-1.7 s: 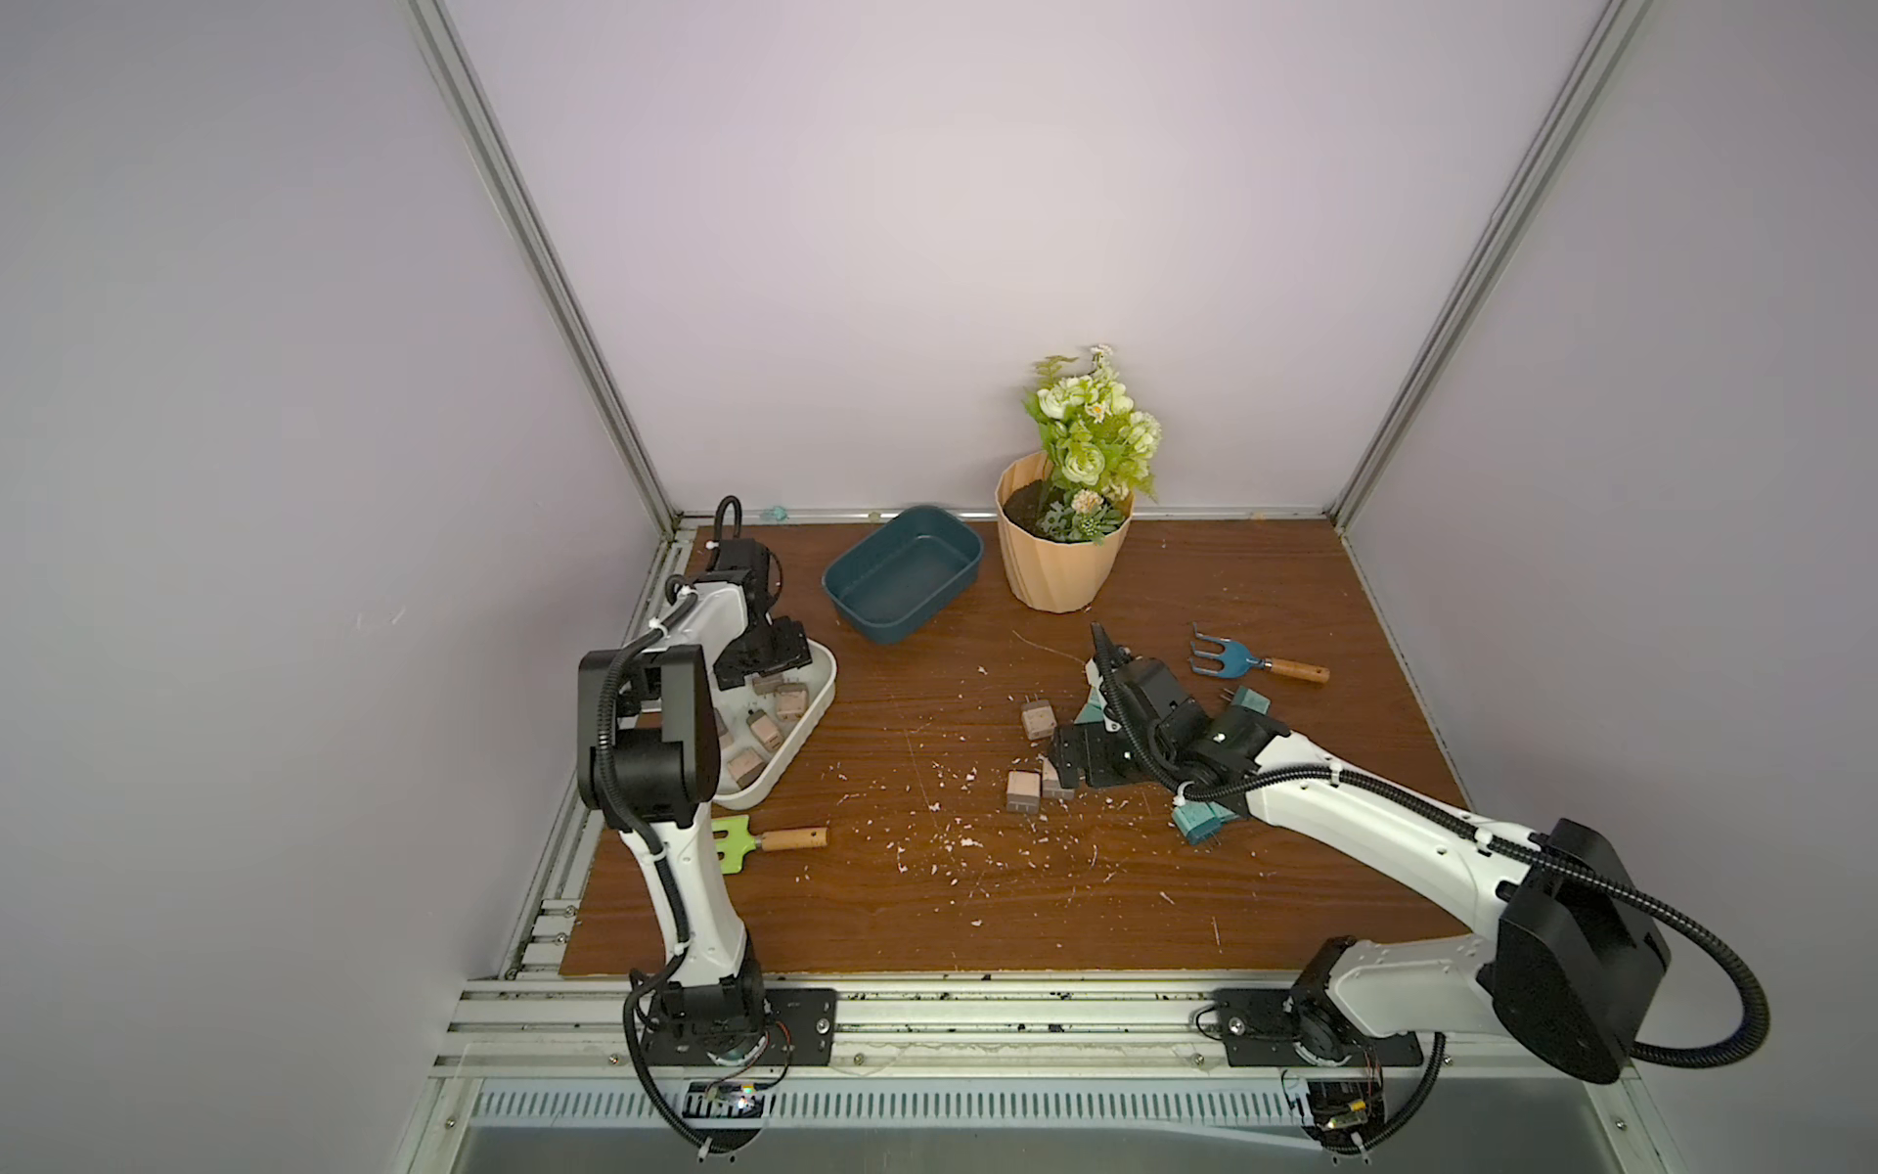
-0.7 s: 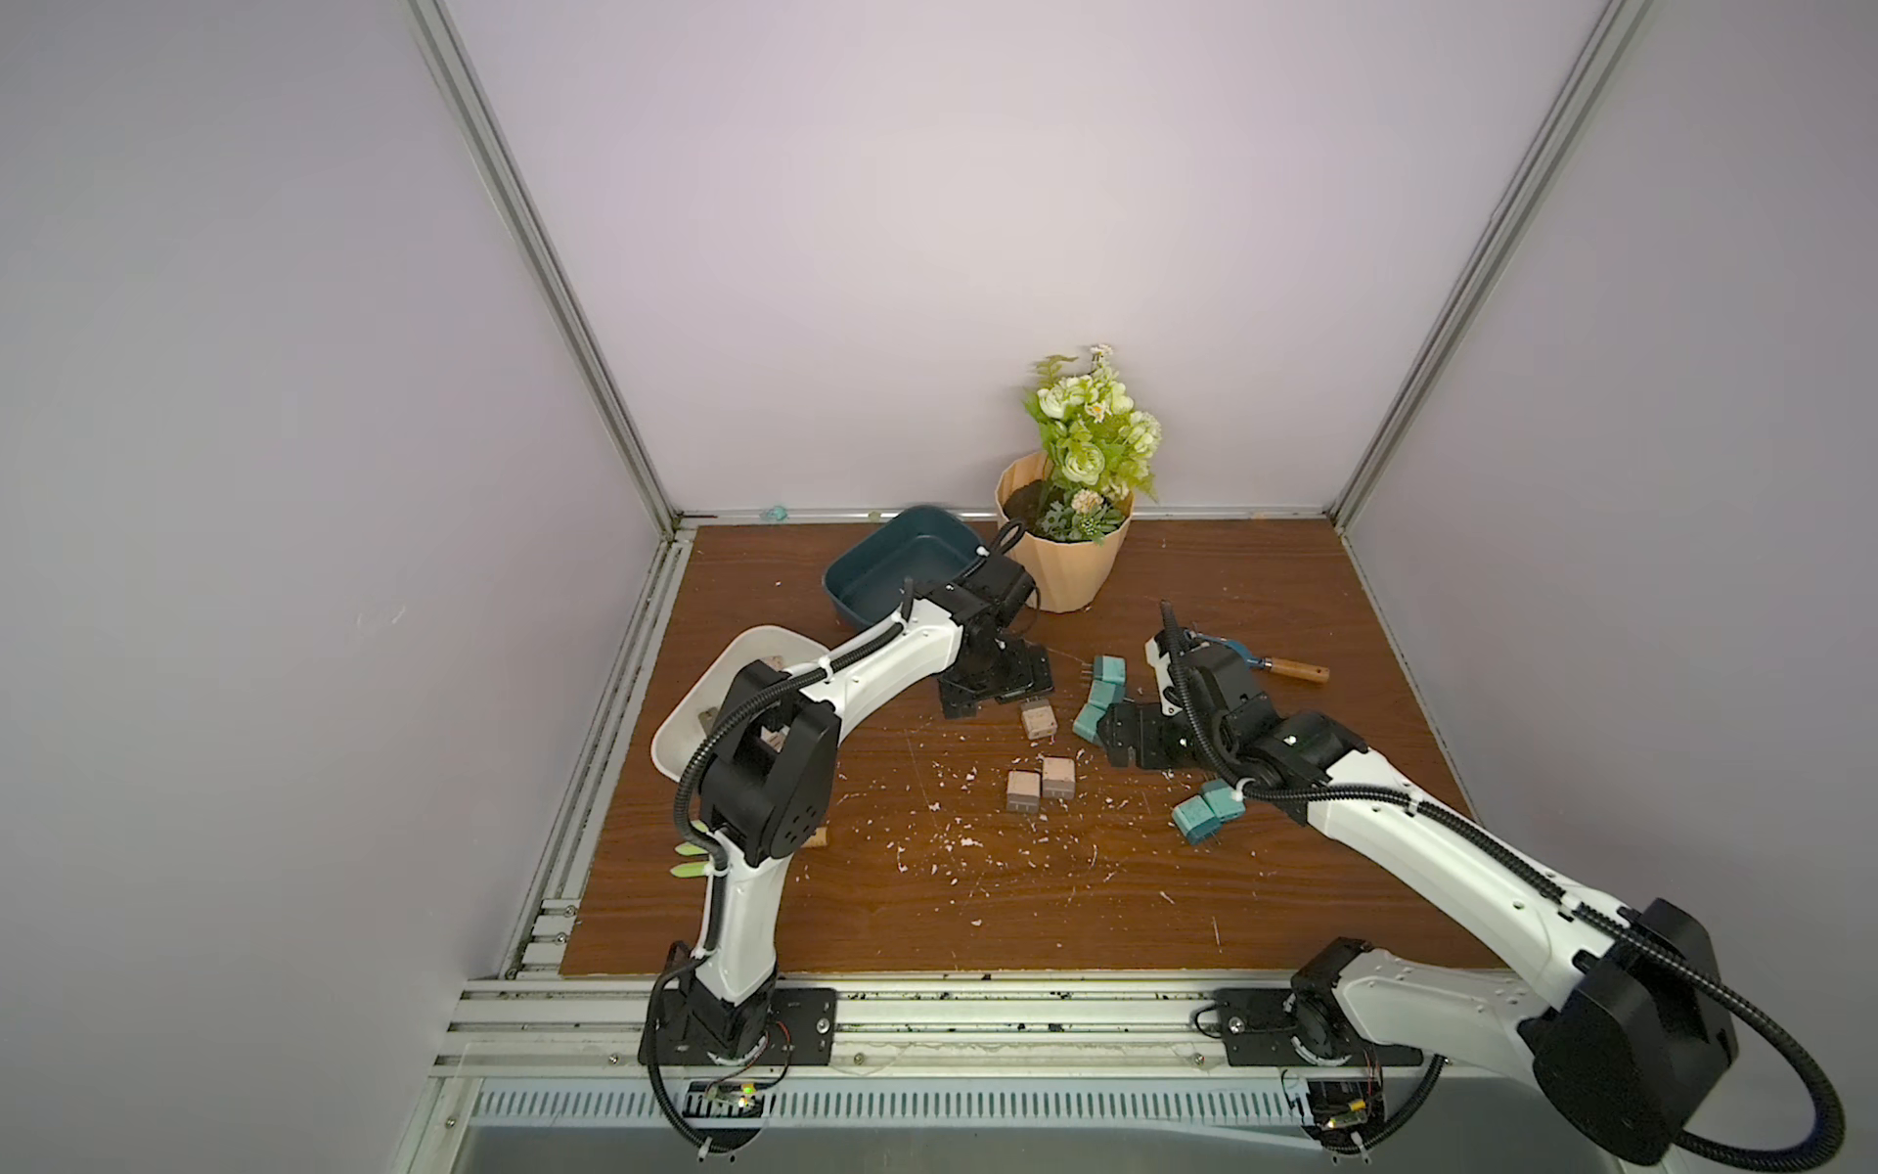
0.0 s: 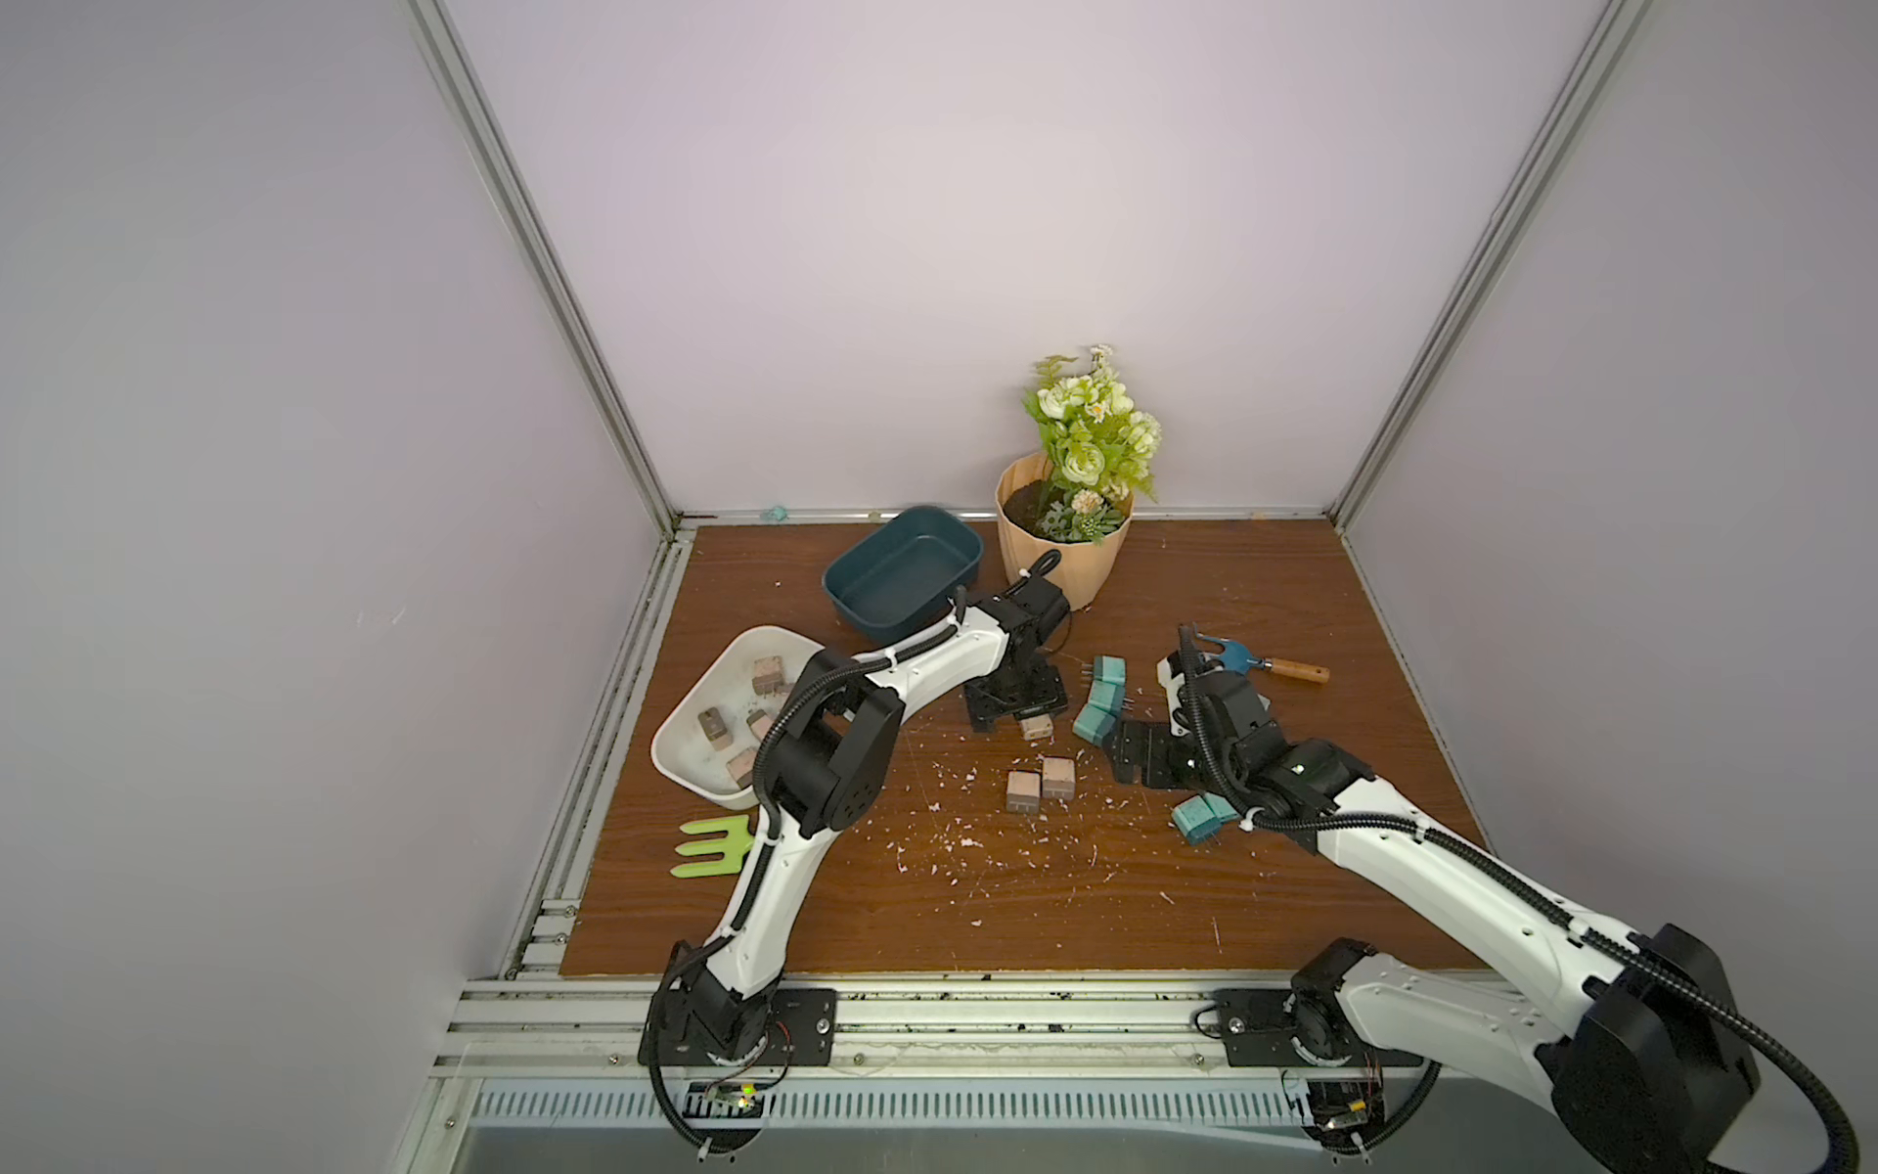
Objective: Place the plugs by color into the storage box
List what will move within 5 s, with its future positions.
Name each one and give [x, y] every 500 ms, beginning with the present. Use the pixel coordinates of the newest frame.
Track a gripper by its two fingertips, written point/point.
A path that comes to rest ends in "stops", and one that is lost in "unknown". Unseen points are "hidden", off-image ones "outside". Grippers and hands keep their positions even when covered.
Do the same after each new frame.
pink plug: [1036, 725] [1009, 727] [1004, 728] [997, 728] [957, 708] [886, 666] [773, 679] [736, 703] [738, 710] [742, 713] hidden
left gripper: [983, 725]/[1056, 704] [963, 720]/[1037, 712] [962, 717]/[1045, 711] [970, 726]/[1026, 722] [932, 706]/[982, 700] [857, 666]/[904, 652] [746, 683]/[795, 666] [712, 704]/[762, 686] [713, 710]/[766, 693] [713, 713]/[778, 696] [833, 719]/[920, 708]

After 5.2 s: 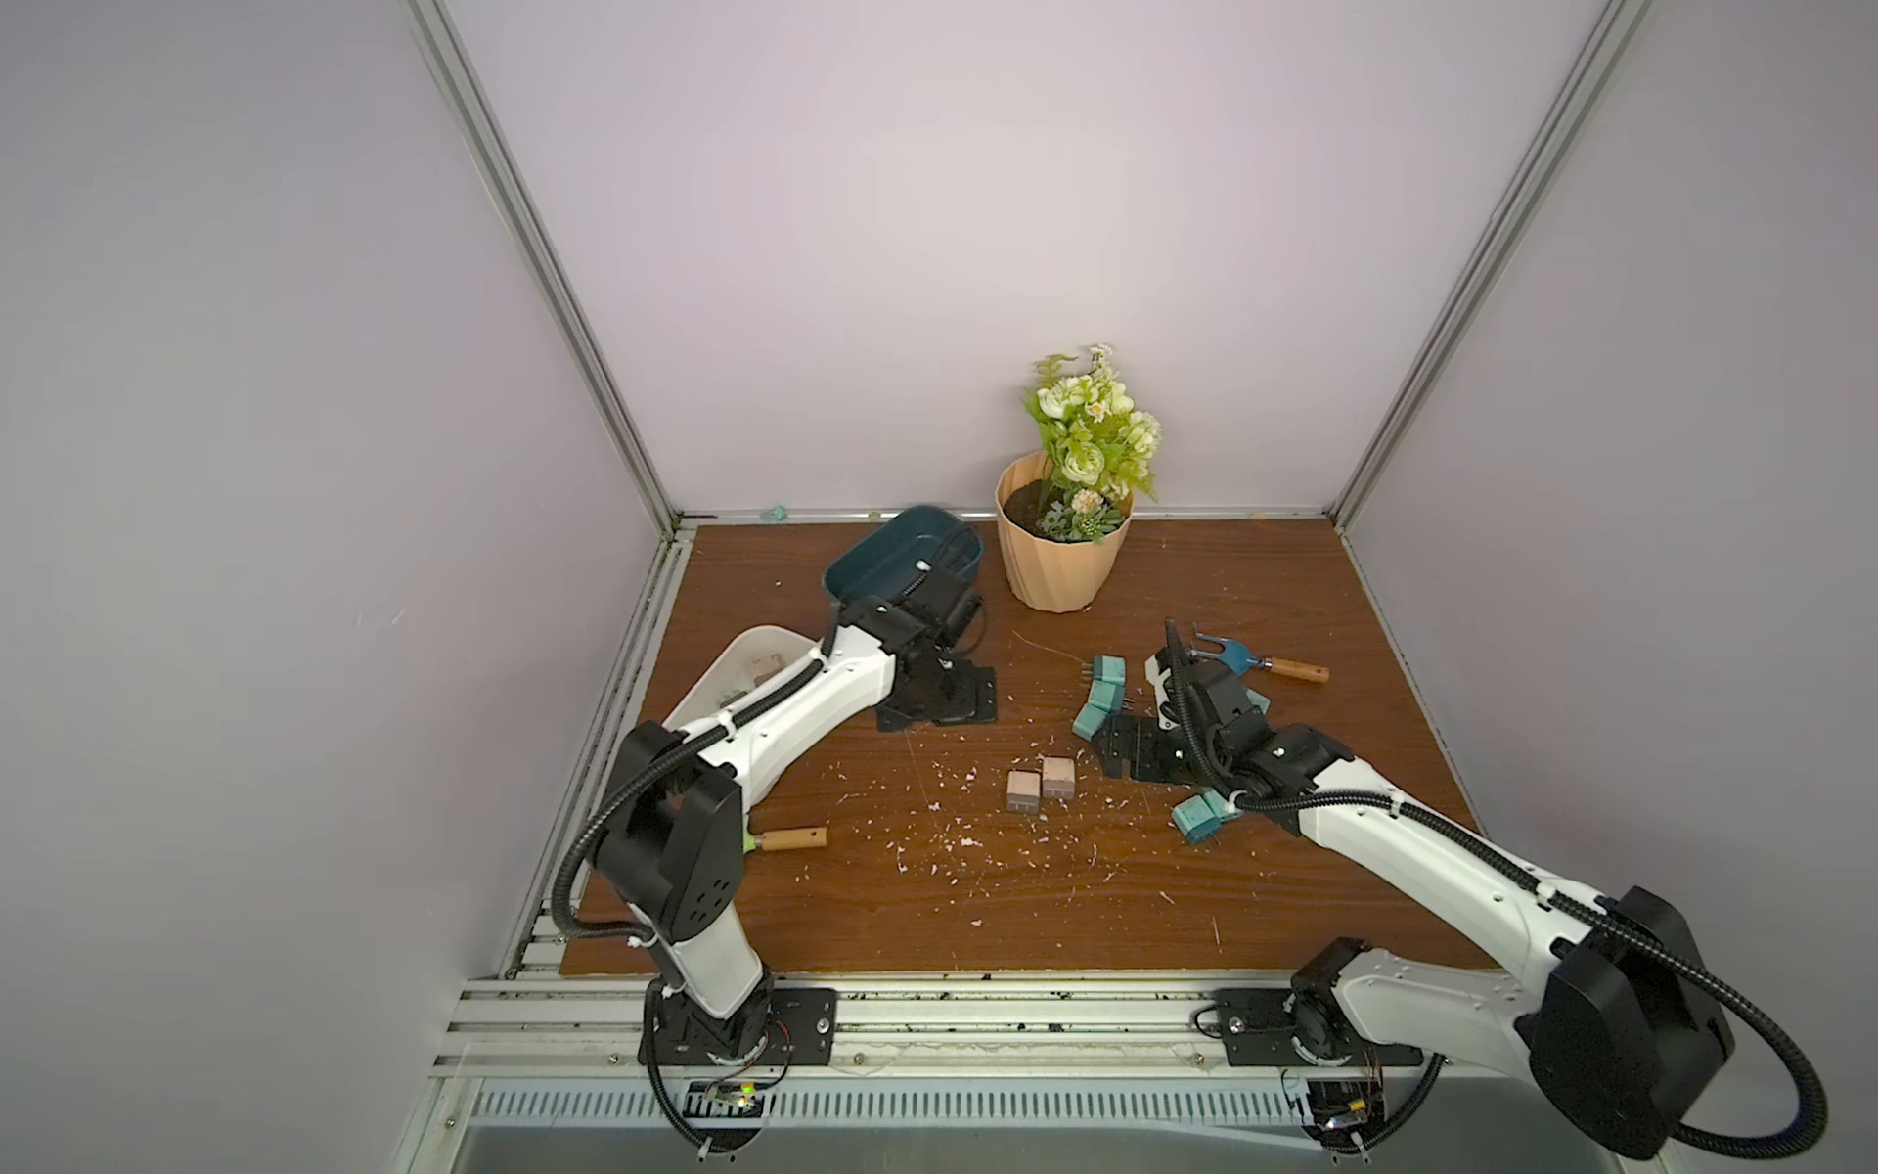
pink plug: [1021, 792] [1021, 792] [1017, 792] [1002, 788] [969, 778] [883, 758] [797, 738] [733, 748] [714, 761] [716, 766] hidden
left gripper: [889, 722]/[986, 713] [967, 770]/[1064, 777] [952, 784]/[1044, 797] [958, 778]/[1028, 787] [940, 773]/[993, 779] [855, 754]/[908, 752] [770, 735]/[823, 725] [707, 746]/[760, 732] [688, 749]/[753, 730] [770, 719]/[859, 702] [931, 709]/[1030, 715]
right gripper: [1103, 772]/[1100, 719] [1125, 764]/[1122, 711] [1133, 773]/[1130, 723] [1133, 776]/[1131, 727] [1135, 781]/[1132, 731] [1134, 783]/[1131, 733] [1133, 785]/[1130, 736] [1133, 787]/[1130, 737] [1133, 787]/[1130, 737] [1128, 778]/[1125, 728] [1147, 761]/[1145, 711]

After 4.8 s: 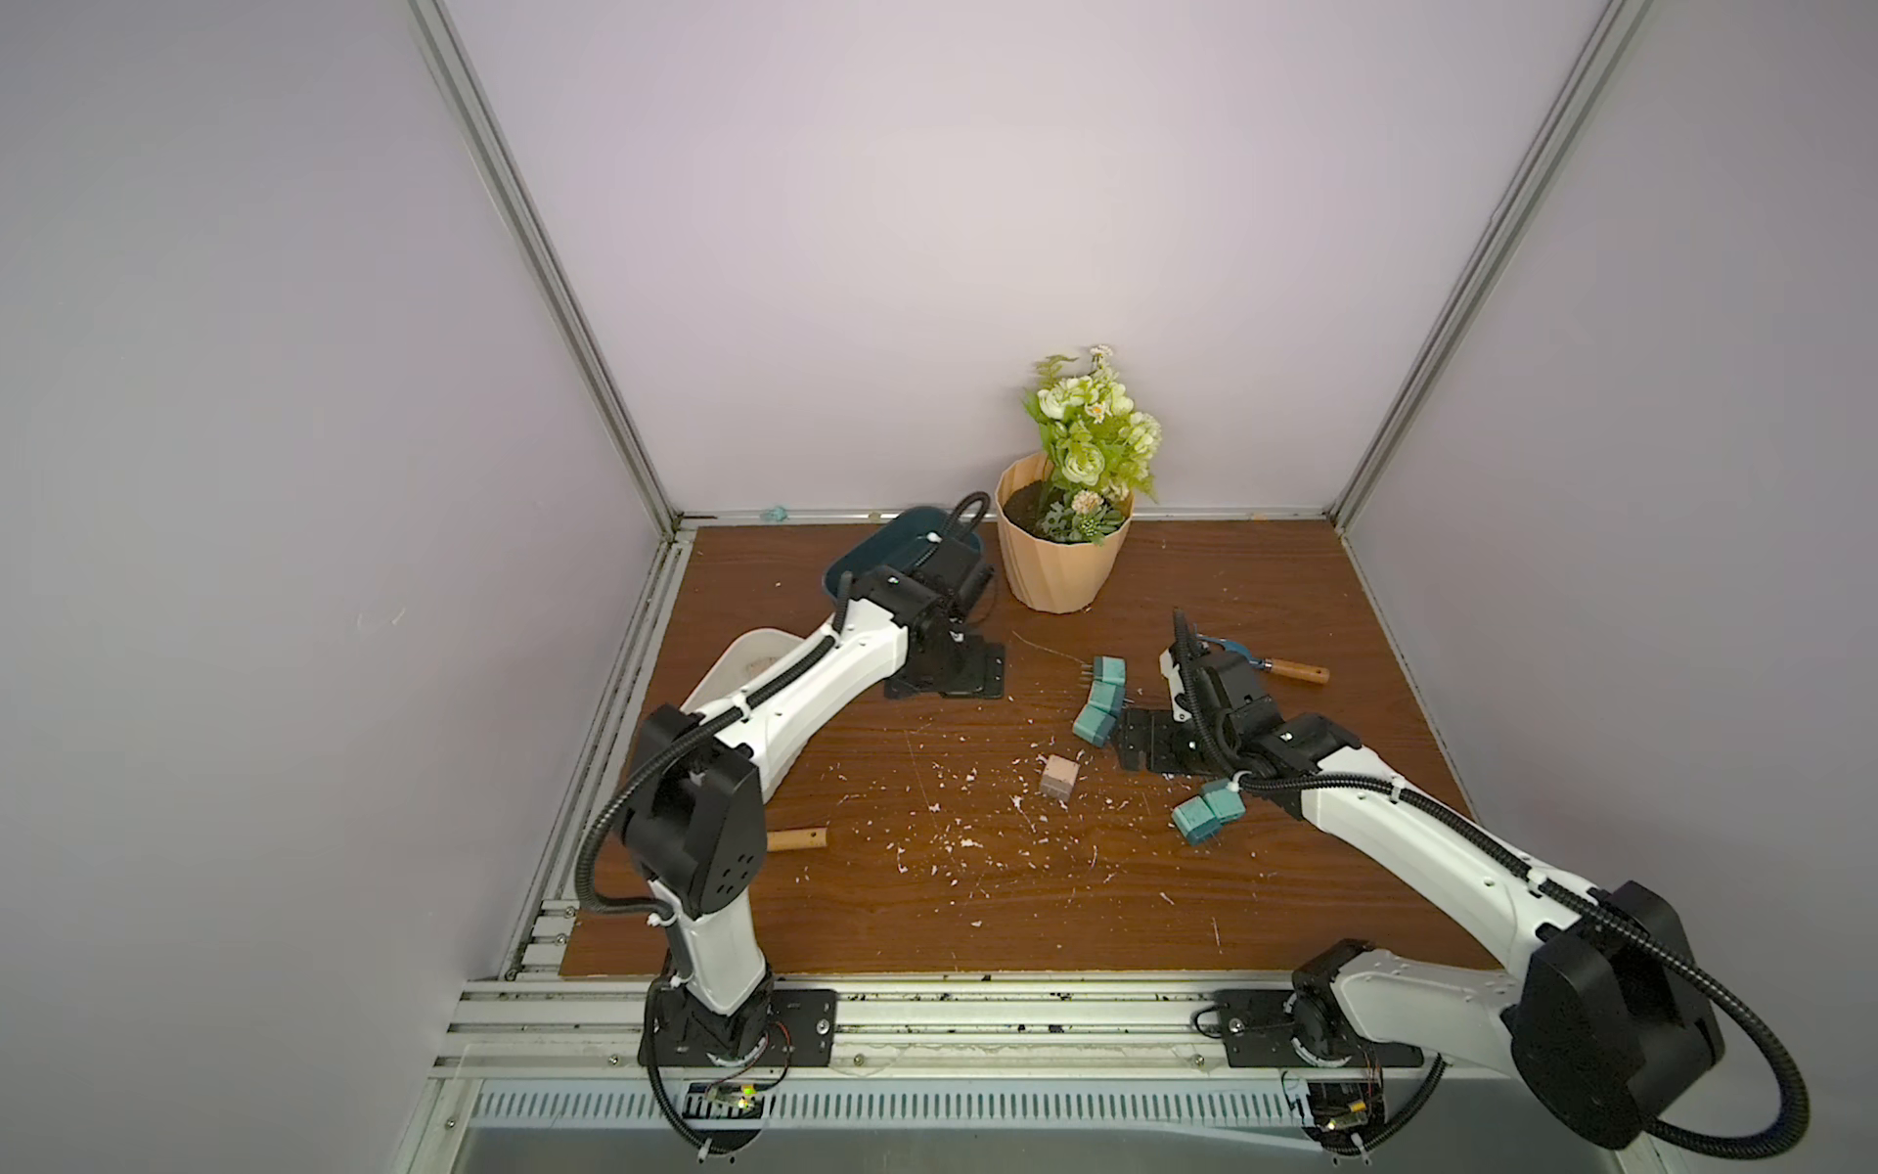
pink plug: [1059, 778] [1059, 778] [1059, 778] [1057, 778] [1009, 726] [836, 697] [774, 697] [763, 699] [763, 703] [763, 707] hidden
left gripper: [895, 693]/[995, 690] [986, 734]/[1083, 753] [1011, 755]/[1092, 774] [1027, 767]/[1082, 782] [983, 724]/[1033, 732] [812, 699]/[864, 689] [748, 696]/[799, 683] [733, 694]/[790, 682] [725, 686]/[794, 671] [738, 670]/[808, 652] [779, 652]/[837, 633]
right gripper: [1121, 766]/[1118, 716] [1187, 754]/[1187, 704] [1194, 762]/[1197, 715] [1194, 770]/[1195, 721] stops

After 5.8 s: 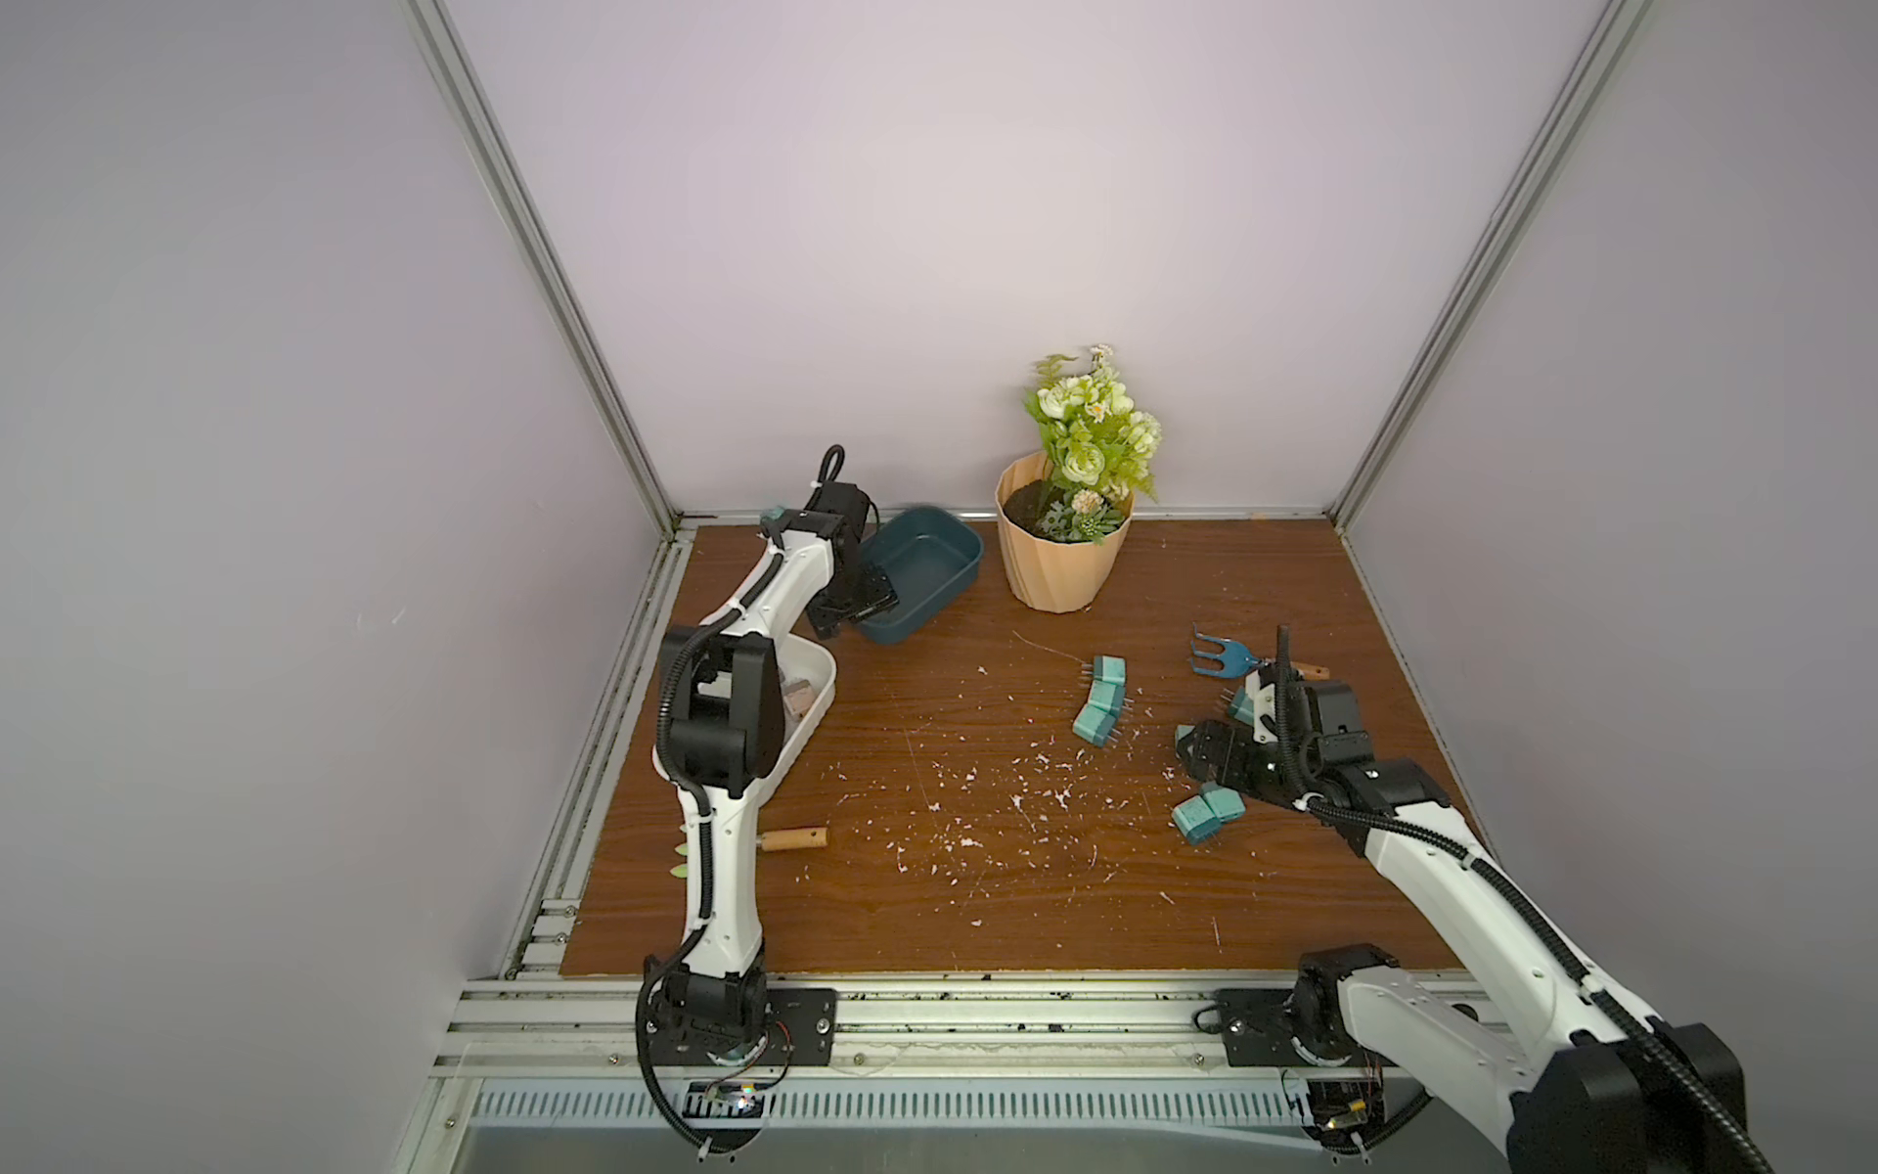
dark teal storage box: [907, 572] [918, 589] [929, 605] [957, 650] [973, 730] [974, 785] [974, 792] [971, 792] [973, 802] [974, 817] [974, 822]
teal plug: [1194, 743] [1194, 743] [1194, 743] [1194, 743] [1194, 743] [1194, 743] [1194, 743] hidden hidden hidden [1194, 701]
left gripper: [842, 625]/[880, 605] [838, 634]/[878, 616] [835, 643]/[875, 627] [848, 679]/[890, 669] [850, 755]/[895, 744] [835, 809]/[889, 792] [830, 801]/[902, 783] [842, 684]/[936, 675] [871, 713]/[962, 708] [872, 738]/[963, 734] [864, 742]/[955, 736]
right gripper: [1188, 778]/[1188, 728] [1188, 779]/[1188, 729] [1188, 780]/[1188, 730] [1184, 762]/[1186, 714] [1168, 724]/[1205, 707] [1156, 709]/[1242, 732] [1155, 714]/[1250, 738] [1147, 748]/[1247, 790] [1135, 722]/[1230, 755] [1135, 689]/[1229, 714] [1141, 666]/[1235, 686]

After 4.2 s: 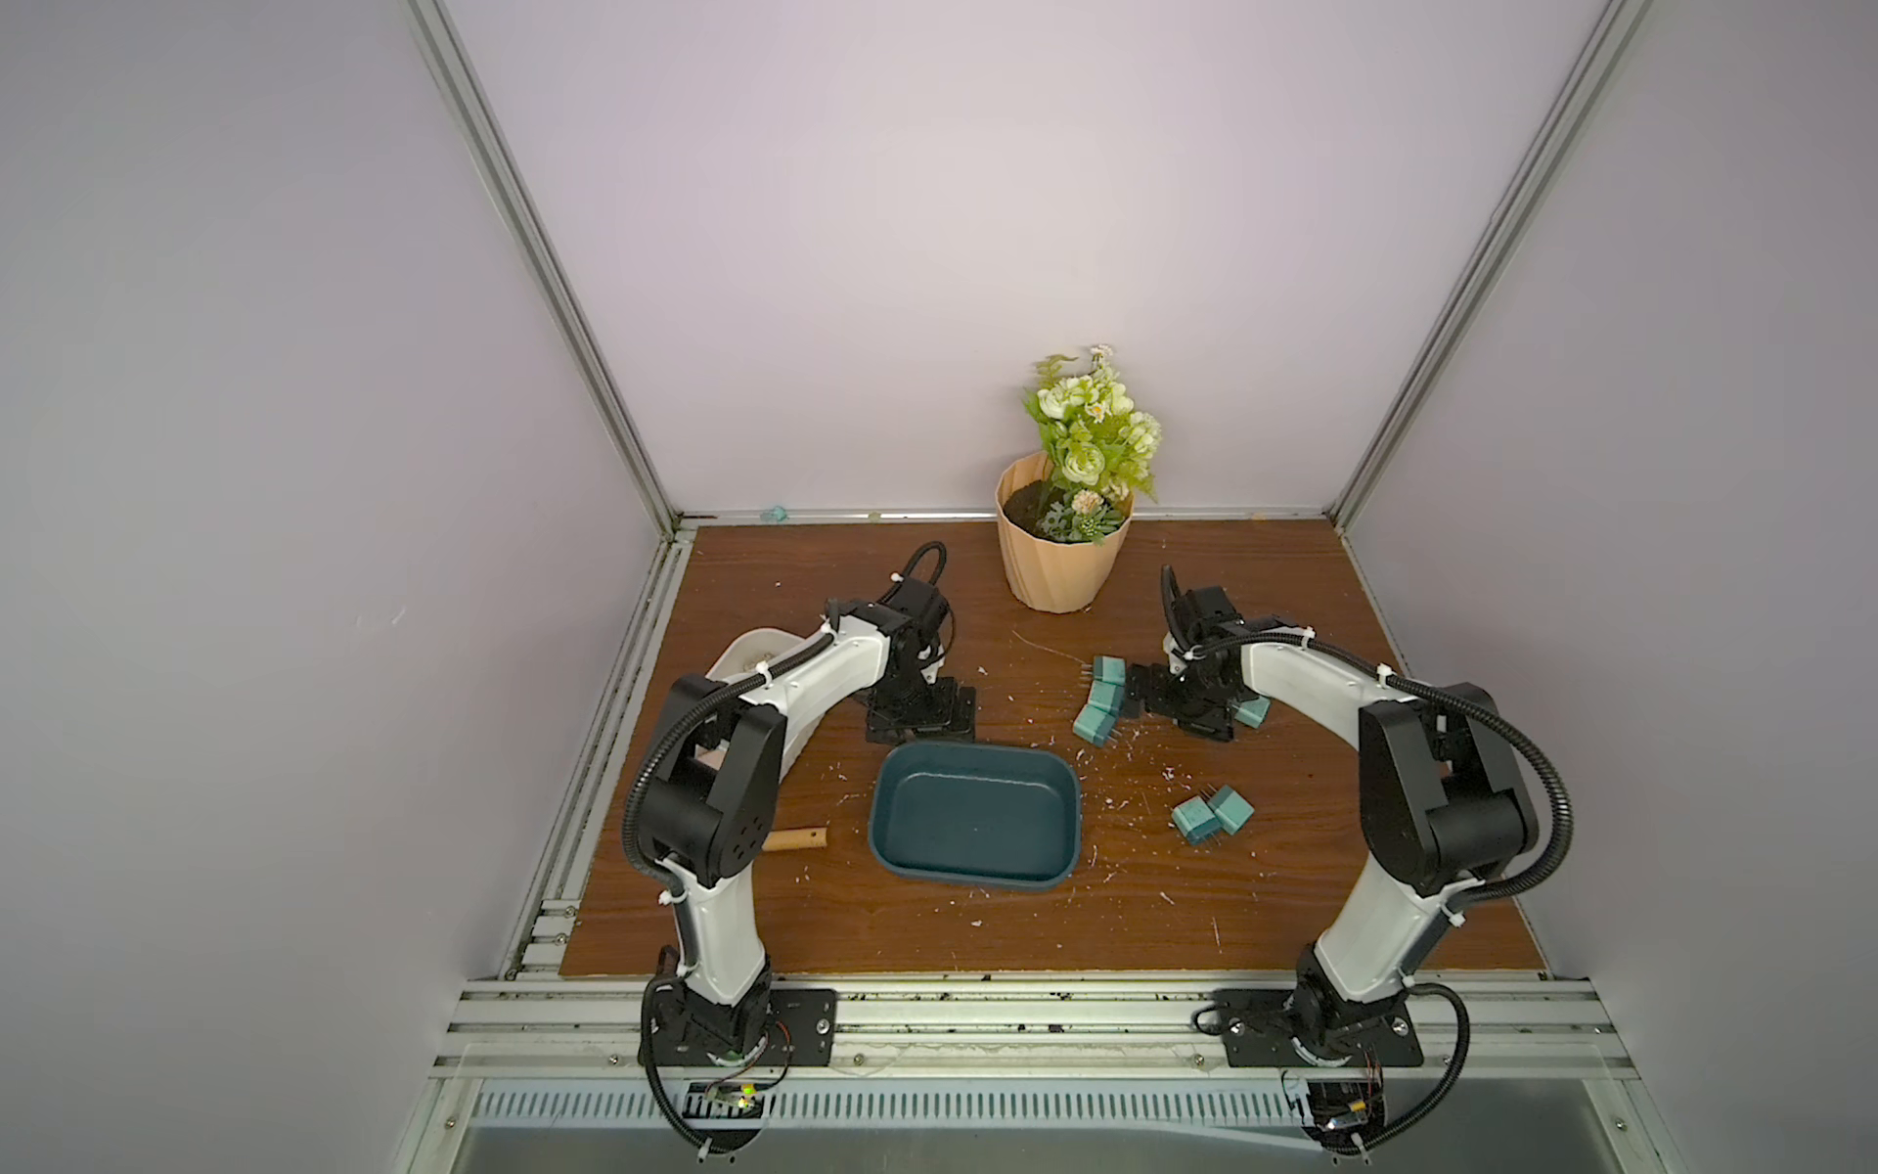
teal plug: hidden [1194, 701] [1194, 701] [1192, 708] [1188, 716] [1188, 713] [1191, 716] [1138, 687] hidden hidden [919, 836]
left gripper: [877, 737]/[968, 734] [869, 739]/[960, 734] [861, 746]/[952, 740] [857, 753]/[948, 747] [854, 754]/[948, 748] [851, 760]/[945, 751] [851, 760]/[945, 751] [825, 719]/[916, 699] [760, 731]/[848, 690] [739, 745]/[825, 696] [737, 754]/[822, 701]
right gripper: [1130, 707]/[1224, 734] [1139, 677]/[1232, 701] [1141, 665]/[1235, 680] [1145, 683]/[1241, 691] [1150, 701]/[1247, 707] [1156, 699]/[1238, 701] [1171, 713]/[1221, 707] [1115, 684]/[1165, 681] [989, 804]/[1033, 784] [913, 842]/[954, 816] [902, 848]/[943, 821]

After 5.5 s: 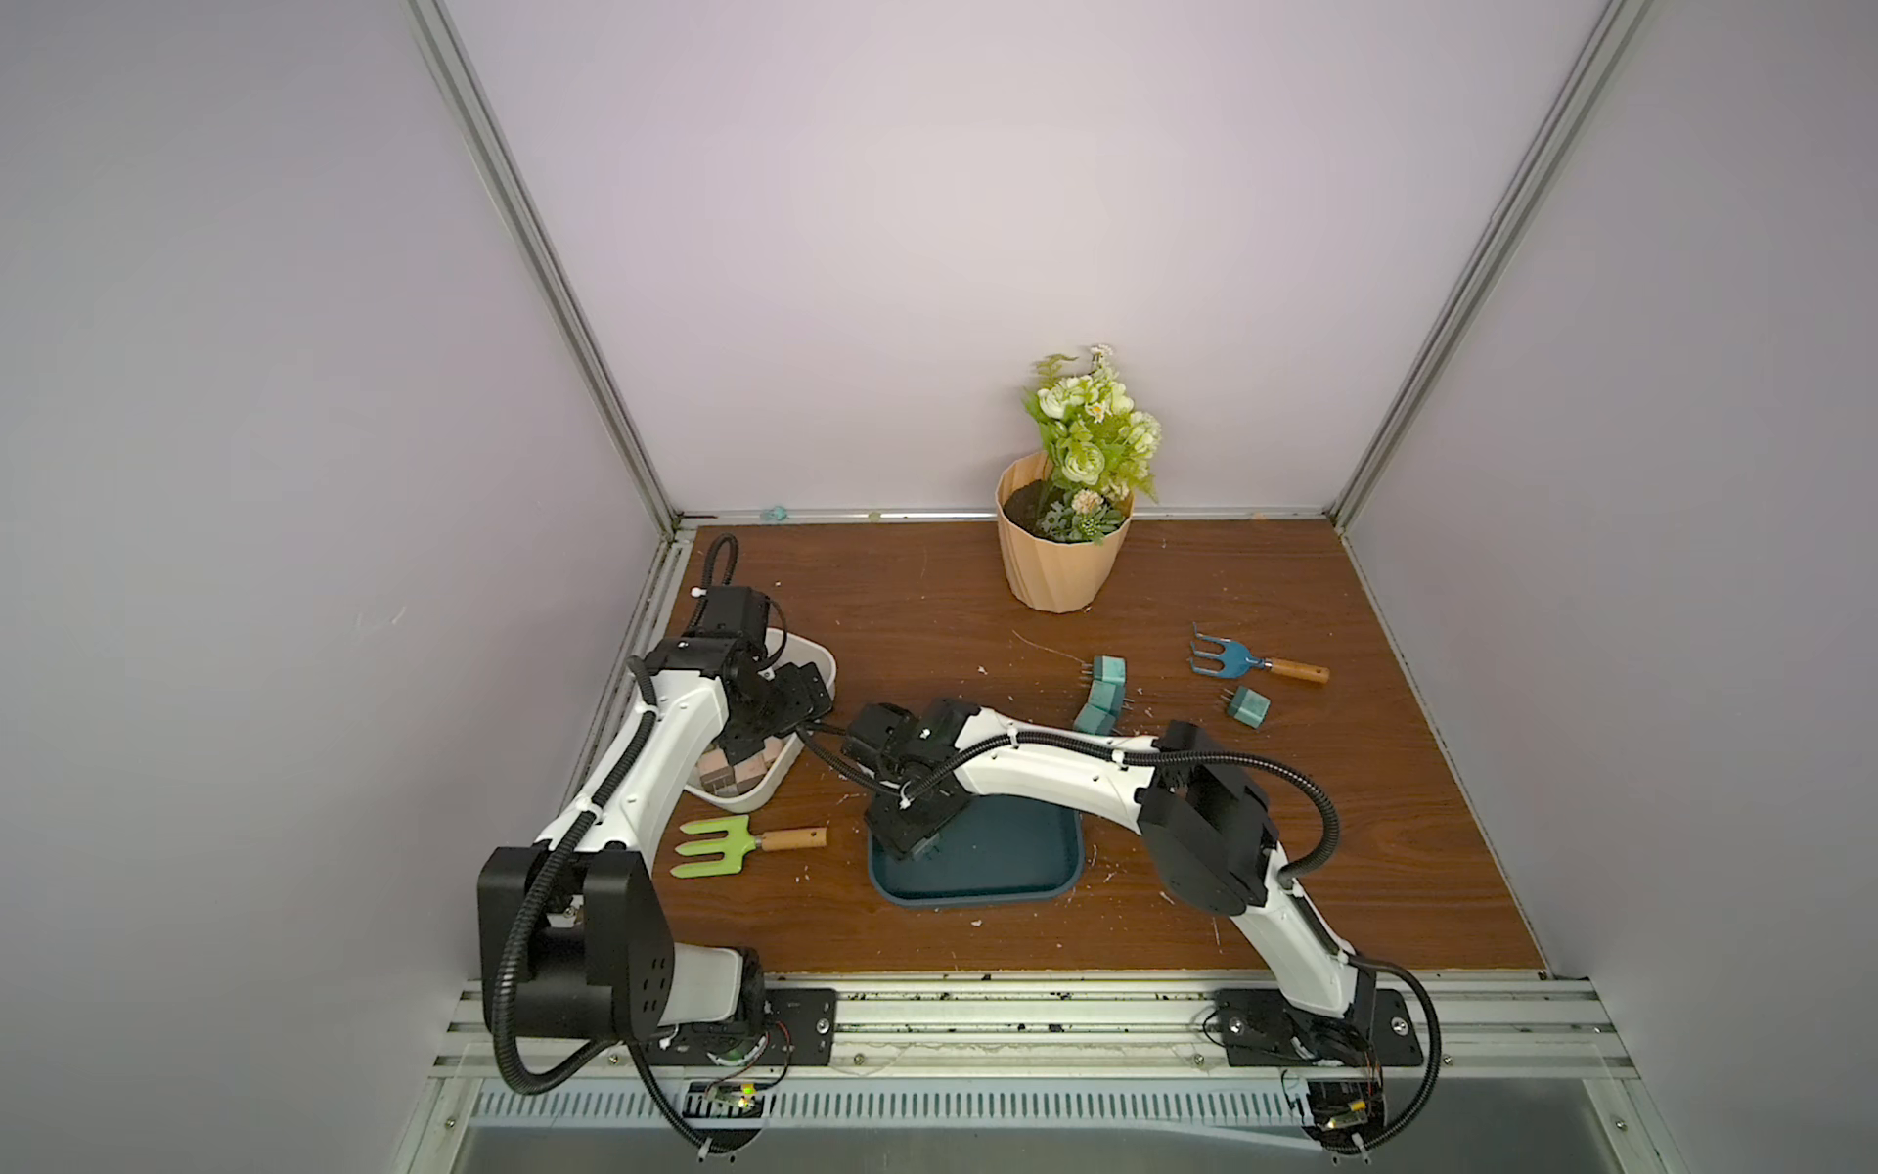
teal plug: hidden [1194, 819] [1194, 819] [1192, 821] [1189, 824] [1185, 829] [1179, 836] [1175, 841] [1105, 800] [1008, 785] [962, 831]
right gripper: [892, 851]/[951, 816] [1059, 716]/[1138, 699] [1156, 775]/[1250, 769] [1154, 791]/[1243, 791] [1151, 801]/[1238, 803] [1146, 799]/[1238, 800] [1141, 816]/[1231, 816] [1147, 833]/[1211, 829] [1084, 798]/[1131, 791] [988, 788]/[1034, 773] [942, 834]/[986, 810]

